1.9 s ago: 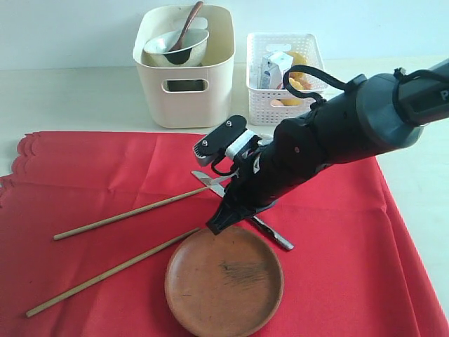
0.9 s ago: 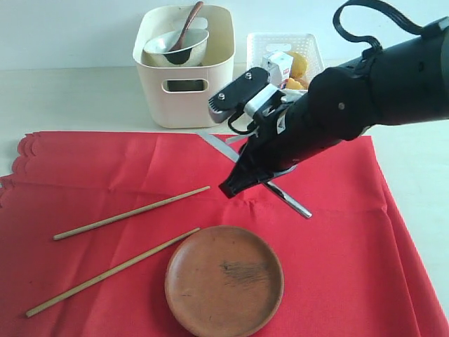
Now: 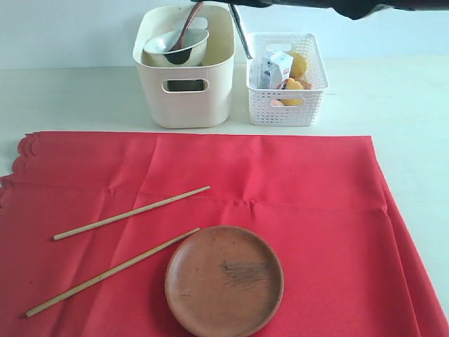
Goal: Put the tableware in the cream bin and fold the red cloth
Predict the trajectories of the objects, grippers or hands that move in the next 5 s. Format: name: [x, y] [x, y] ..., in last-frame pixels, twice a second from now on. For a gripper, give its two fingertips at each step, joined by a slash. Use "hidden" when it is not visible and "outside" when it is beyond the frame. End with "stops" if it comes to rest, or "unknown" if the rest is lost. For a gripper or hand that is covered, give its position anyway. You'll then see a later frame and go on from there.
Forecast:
silver table knife: [231, 6] [199, 12] [184, 29] [172, 71] stops
wooden chopstick: [113, 272] [113, 272] [113, 272] [113, 272] [113, 272] [113, 272] [113, 272] [119, 250] [130, 225] [131, 215] [128, 221]
robot's right gripper: outside outside [174, 3]/outside [192, 27]/[225, 9] [113, 154]/[131, 120] [97, 296]/[102, 250] [121, 285]/[122, 252] [124, 262]/[124, 257] [132, 220]/[131, 216] [128, 216]/[127, 210] [125, 228]/[122, 205]

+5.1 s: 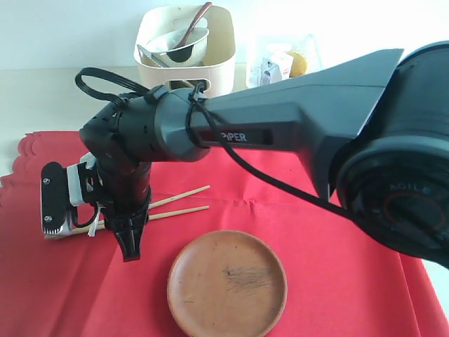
wooden chopstick: [132, 213] [132, 215] [126, 193] [149, 41] [153, 28] [150, 57] [161, 66] [168, 67] stops
wooden chopstick: [127, 222] [129, 219] [125, 194] [149, 41] [153, 29] [149, 57] [158, 69] [163, 72] stops
robot's right gripper: [125, 231]/[123, 208] [124, 228]/[124, 224] [110, 203]/[110, 199] [115, 47]/[118, 44] outside outside outside outside outside [164, 64]/[182, 46] [232, 211]/[252, 196]

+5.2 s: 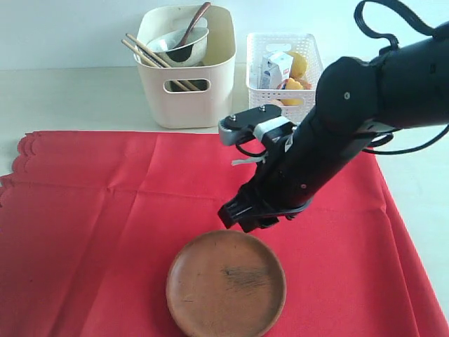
brown wooden plate: [226, 285] [226, 285] [233, 283] [233, 283] [233, 283] [229, 273] [223, 256] [217, 239] [217, 239] [217, 239] [202, 251]
robot's right gripper: [240, 225]/[262, 213] [256, 258]/[278, 245] [247, 268]/[264, 258] [253, 255]/[281, 239] [261, 250]/[274, 242] [262, 254]/[271, 249] [254, 211]/[257, 210] [230, 170]/[230, 169] [244, 205]/[263, 197] [239, 240]/[270, 229] [232, 238]/[241, 235]

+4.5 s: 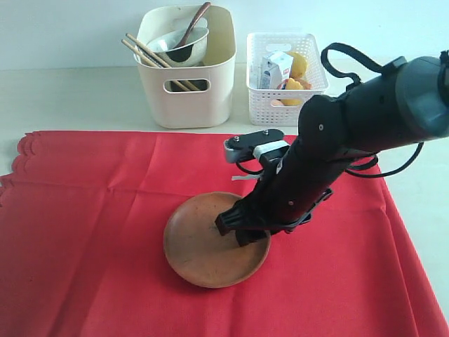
brown wooden plate: [217, 239] [202, 251] [196, 245] [175, 236] [193, 37] [192, 36] [191, 55] stops
robot's right gripper: [239, 240]/[270, 229] [232, 238]/[241, 235] [228, 207]/[233, 205] [214, 198]/[219, 197] [231, 17]/[235, 19] [218, 3]/[238, 20] [311, 39]/[314, 40] outside outside outside outside

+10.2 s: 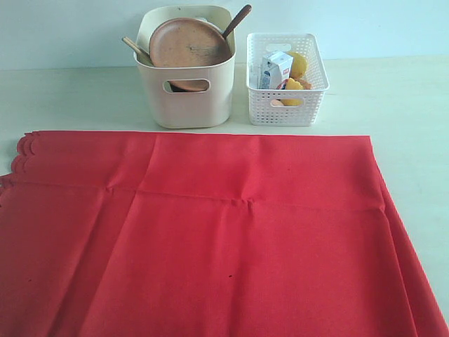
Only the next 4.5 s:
robot's left gripper: outside outside outside outside outside outside/[0, 113] outside outside outside/[25, 199] [34, 210]/[38, 209]

